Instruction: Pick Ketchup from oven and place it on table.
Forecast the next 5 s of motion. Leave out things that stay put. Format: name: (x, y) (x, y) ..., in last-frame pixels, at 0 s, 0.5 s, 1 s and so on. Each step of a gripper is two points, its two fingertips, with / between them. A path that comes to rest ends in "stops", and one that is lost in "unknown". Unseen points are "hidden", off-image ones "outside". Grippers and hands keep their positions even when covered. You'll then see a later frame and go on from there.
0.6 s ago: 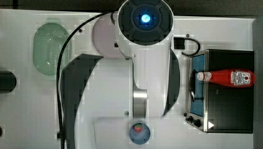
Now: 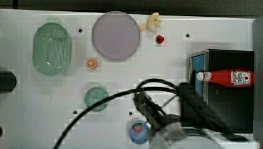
red ketchup bottle: (228, 78) (228, 78) (228, 78) (228, 78) (228, 80) (228, 77) (228, 73) (229, 69) (176, 61) hidden hidden
gripper: (171, 130)/(146, 101) (206, 104)/(194, 77) (234, 105)/(228, 81) (258, 95)/(257, 71) (240, 89)/(240, 68) (234, 86)/(234, 71) (236, 86)/(236, 72) (242, 78)/(240, 60) (193, 55)/(184, 34) (137, 63)/(124, 50) (140, 83)/(131, 73)

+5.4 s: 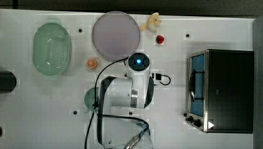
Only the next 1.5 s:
gripper: (143, 92)/(135, 83) (146, 91)/(135, 78) (148, 74)/(133, 58) (173, 61)/(149, 33)

